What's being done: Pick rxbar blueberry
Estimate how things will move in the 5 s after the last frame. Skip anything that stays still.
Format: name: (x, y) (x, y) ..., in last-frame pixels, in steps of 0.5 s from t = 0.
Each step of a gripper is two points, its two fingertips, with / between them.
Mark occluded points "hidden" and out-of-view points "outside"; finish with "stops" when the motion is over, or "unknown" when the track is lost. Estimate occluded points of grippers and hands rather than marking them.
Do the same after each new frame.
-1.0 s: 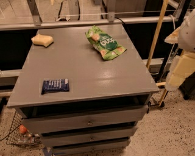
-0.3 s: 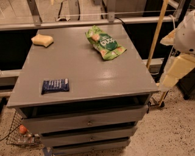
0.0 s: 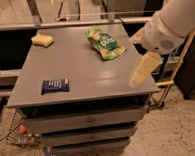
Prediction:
dark blue snack bar: (55, 86) (55, 86) (55, 86) (55, 86) (55, 86) (55, 86) (55, 86) (55, 86) (55, 86) (57, 82) (58, 77)
robot gripper: (132, 85)/(130, 41) (100, 82)/(95, 38) (94, 80)/(93, 41) (77, 80)/(78, 44) (65, 83)/(67, 50) (59, 88)/(62, 56) (56, 92)/(59, 60) (55, 95)/(57, 63) (54, 95)/(56, 67) (56, 89)/(57, 70) (57, 83)/(58, 73)

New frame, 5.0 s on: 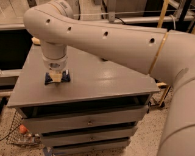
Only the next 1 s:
dark blue snack bar: (58, 77) (59, 73) (62, 66)
robot gripper: (57, 83)/(58, 73) (58, 78)/(59, 69) (62, 71)/(62, 62)

